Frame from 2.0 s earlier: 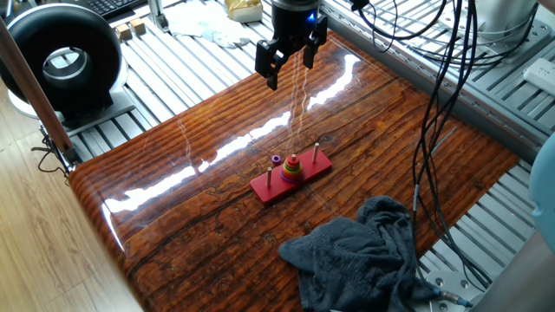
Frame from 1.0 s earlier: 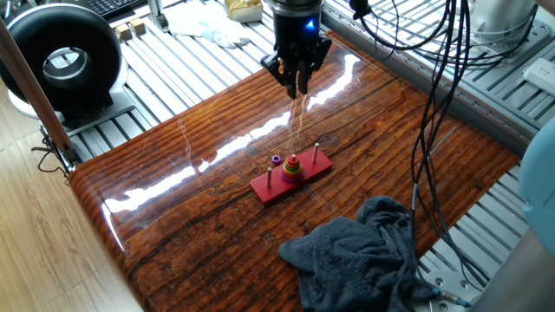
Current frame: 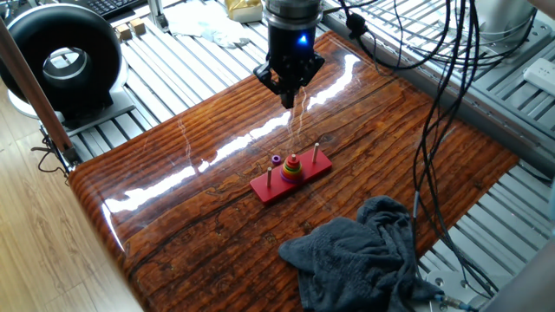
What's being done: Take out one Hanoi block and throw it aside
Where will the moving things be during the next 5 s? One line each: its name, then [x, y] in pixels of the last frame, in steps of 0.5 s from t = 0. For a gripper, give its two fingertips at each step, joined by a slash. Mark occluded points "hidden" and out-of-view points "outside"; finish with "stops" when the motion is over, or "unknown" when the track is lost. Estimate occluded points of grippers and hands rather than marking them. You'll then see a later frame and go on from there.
gripper: [288, 106]/[288, 105] [288, 107]/[289, 107] [286, 108]/[287, 108] [286, 113]/[287, 113] [286, 117]/[286, 117] [282, 120]/[285, 119] [284, 124]/[288, 123] [281, 127]/[289, 125] [281, 130]/[290, 127] [283, 134]/[293, 131] [288, 139]/[297, 134]

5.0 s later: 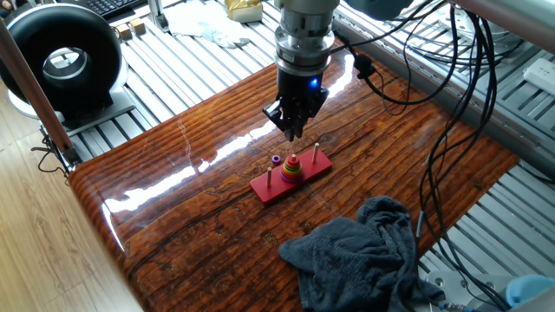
gripper: [288, 139]/[297, 134] [286, 139]/[298, 134] [283, 138]/[296, 133] [282, 139]/[297, 132] [282, 144]/[299, 136] [281, 148]/[296, 141] [283, 147]/[298, 139] [284, 150]/[299, 142] stops

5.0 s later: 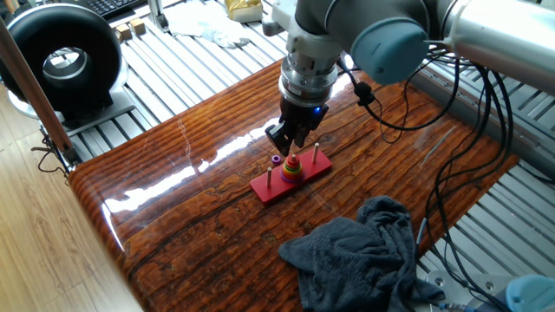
gripper: [283, 153]/[298, 144] [283, 153]/[297, 144] [285, 150]/[300, 141] [286, 144]/[301, 135] [274, 139]/[289, 132] [273, 132]/[288, 125] [274, 129]/[289, 123] [275, 129]/[290, 122] [273, 128]/[289, 121] [283, 130]/[294, 125] [290, 129]/[303, 123]

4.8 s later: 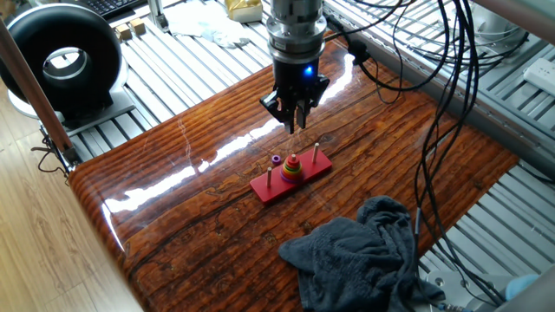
gripper: [289, 131]/[302, 125] [289, 132]/[302, 125] [281, 147]/[295, 141] [282, 152]/[296, 147] [283, 153]/[297, 148] [283, 154]/[297, 148] [282, 155]/[297, 149] [284, 159]/[298, 153] stops

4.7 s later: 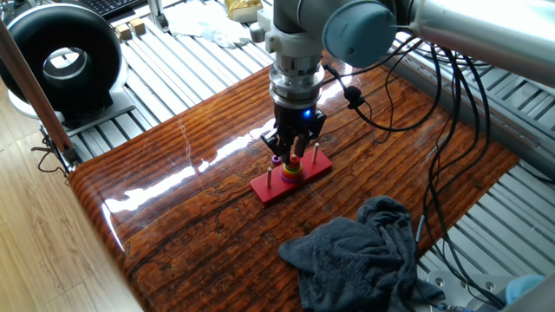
small red ring: [293, 160] [293, 160] [294, 160] [294, 158] [295, 153] [293, 145] [288, 138] [280, 133] [276, 132] [275, 132] [274, 140]
gripper: [286, 162]/[300, 155] [287, 161]/[302, 154] [287, 161]/[298, 156] [290, 160]/[298, 156] [290, 155]/[298, 152] [289, 146]/[297, 143] [282, 136]/[289, 133] [275, 132]/[281, 129] [270, 132]/[279, 128] stops

